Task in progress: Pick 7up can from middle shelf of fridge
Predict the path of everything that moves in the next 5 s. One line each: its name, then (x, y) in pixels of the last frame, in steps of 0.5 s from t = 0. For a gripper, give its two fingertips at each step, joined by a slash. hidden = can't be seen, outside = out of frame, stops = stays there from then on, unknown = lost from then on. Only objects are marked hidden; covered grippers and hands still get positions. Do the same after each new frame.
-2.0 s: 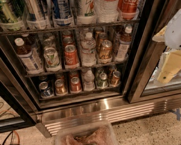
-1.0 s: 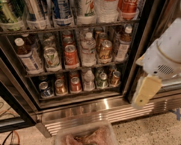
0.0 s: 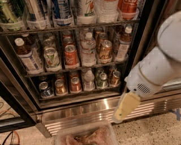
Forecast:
robot gripper with yellow fingers: (116, 122)/(125, 79) (101, 121)/(118, 83) (93, 119)/(112, 84) (90, 119)/(110, 85) (79, 116)/(101, 86) (71, 108)/(93, 82) (68, 106)/(90, 80) (61, 105)/(86, 81) (51, 96)/(81, 74) (48, 91)/(78, 72) (44, 88)/(76, 68)

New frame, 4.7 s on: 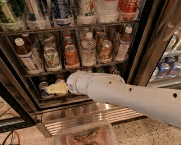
robot gripper with yellow fingers: (47, 90)/(77, 71) (43, 87)/(75, 67) (40, 85)/(72, 63) (35, 82)/(66, 63) (30, 79)/(60, 62) (30, 79)/(59, 63) (33, 77)/(58, 62) (38, 74)/(60, 60) (45, 73)/(64, 60) (47, 73)/(65, 60) (44, 70)/(62, 56)

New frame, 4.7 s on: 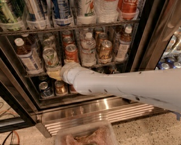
iced tea bottle with white cap: (29, 57) (28, 57) (28, 57) (26, 58) stops
robot gripper with yellow fingers: (47, 73)/(65, 60) (42, 68)/(61, 54) (37, 63)/(58, 48) (33, 59)/(55, 44) (33, 62)/(55, 48) (37, 65)/(56, 53) (42, 63)/(56, 55) (42, 63)/(56, 55) (42, 62)/(57, 54) (42, 60)/(58, 54) (42, 59)/(59, 53)

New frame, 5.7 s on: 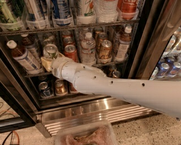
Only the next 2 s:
white and green 7up can: (52, 56) (54, 59) (56, 63) (57, 68) (58, 74)
robot gripper with yellow fingers: (42, 58)/(59, 53) (44, 62)/(62, 57) (46, 65)/(64, 61) (48, 69)/(66, 67) (49, 76)/(67, 74)

